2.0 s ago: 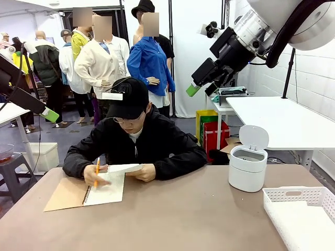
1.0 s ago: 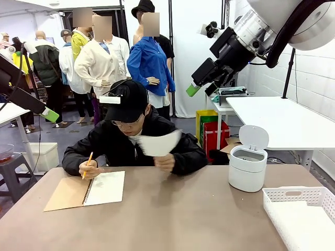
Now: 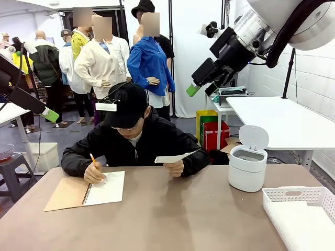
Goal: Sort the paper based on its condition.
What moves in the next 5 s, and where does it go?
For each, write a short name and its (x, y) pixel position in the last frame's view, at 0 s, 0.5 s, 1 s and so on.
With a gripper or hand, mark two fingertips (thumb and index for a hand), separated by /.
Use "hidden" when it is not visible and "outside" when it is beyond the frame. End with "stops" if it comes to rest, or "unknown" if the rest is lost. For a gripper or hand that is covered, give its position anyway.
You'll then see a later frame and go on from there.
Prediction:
white sheet of notebook paper: (175, 158) (175, 159) (175, 159) (176, 159) (176, 159) (176, 159) (176, 159) (177, 159) (176, 157) (177, 153) (189, 149)
orange pencil: (97, 169) (102, 172) (103, 173) (106, 173) (105, 173) (103, 173) stops
hand on the left: (101, 174)/(104, 178) (104, 176)/(107, 181) (106, 176)/(108, 181) (110, 175)/(111, 179) (108, 175)/(110, 180) (106, 176)/(108, 181) stops
robot's right gripper: (206, 95)/(189, 94) (218, 116)/(199, 107) (215, 136)/(196, 119) (214, 137)/(196, 119) (204, 155)/(188, 135) (195, 166)/(178, 146) (188, 169)/(174, 149) (182, 165)/(176, 157) (178, 160)/(178, 160) (177, 156)/(177, 156) (182, 148)/(182, 148)

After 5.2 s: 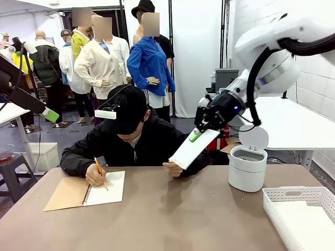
white sheet of notebook paper: (194, 147) (222, 139) (235, 138) (249, 138) (275, 148) (302, 167) (304, 168) (304, 177) (305, 196) (303, 201) (302, 205)
orange pencil: (101, 174) (104, 173) (104, 173) (105, 173) (106, 173) (104, 172) (98, 169) (98, 168) (99, 169) (98, 170) (98, 173)
hand on the left: (104, 177)/(106, 182) (107, 176)/(109, 181) (107, 176)/(109, 181) (108, 175)/(109, 181) (109, 175)/(111, 180) (107, 174)/(109, 179) (102, 172)/(104, 176) (102, 171)/(104, 175) (102, 172)/(105, 176) (102, 174)/(104, 178) (102, 176)/(105, 180)
hand on the right: (171, 159)/(163, 164) (171, 159)/(163, 165) (170, 159)/(162, 165) (170, 159)/(162, 165) (170, 159)/(162, 165) (161, 151)/(156, 151) (137, 136)/(137, 124) (131, 135)/(131, 122) (130, 136)/(131, 122) (131, 137)/(132, 123) (132, 140)/(135, 125)
robot's right gripper: (190, 143)/(190, 143) (219, 136)/(219, 135) (231, 138)/(231, 138) (249, 136)/(249, 136) (277, 149)/(277, 149) (307, 173)/(307, 173) (303, 166)/(302, 166) (305, 177)/(304, 177) (307, 199)/(307, 199) (302, 204)/(302, 204) (300, 208)/(300, 208)

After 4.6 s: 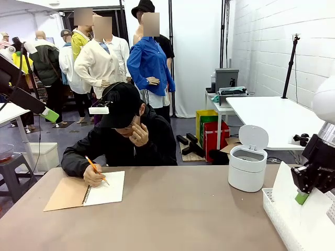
white sheet of notebook paper: (303, 202) (301, 205) (303, 213) (305, 221) (306, 226) stops
hand on the right: (131, 137)/(132, 123) (132, 140)/(135, 125) (133, 150)/(134, 143) (134, 159)/(133, 162) (135, 165)/(133, 173) stops
robot's right gripper: (301, 204)/(301, 204) (300, 209)/(300, 209) (315, 211)/(299, 207) outside/(315, 205) outside/(319, 193) outside/(319, 196) (322, 177)/(297, 181) (264, 133)/(246, 139) (232, 106)/(213, 110) (218, 96)/(199, 100) (209, 95)/(190, 98)

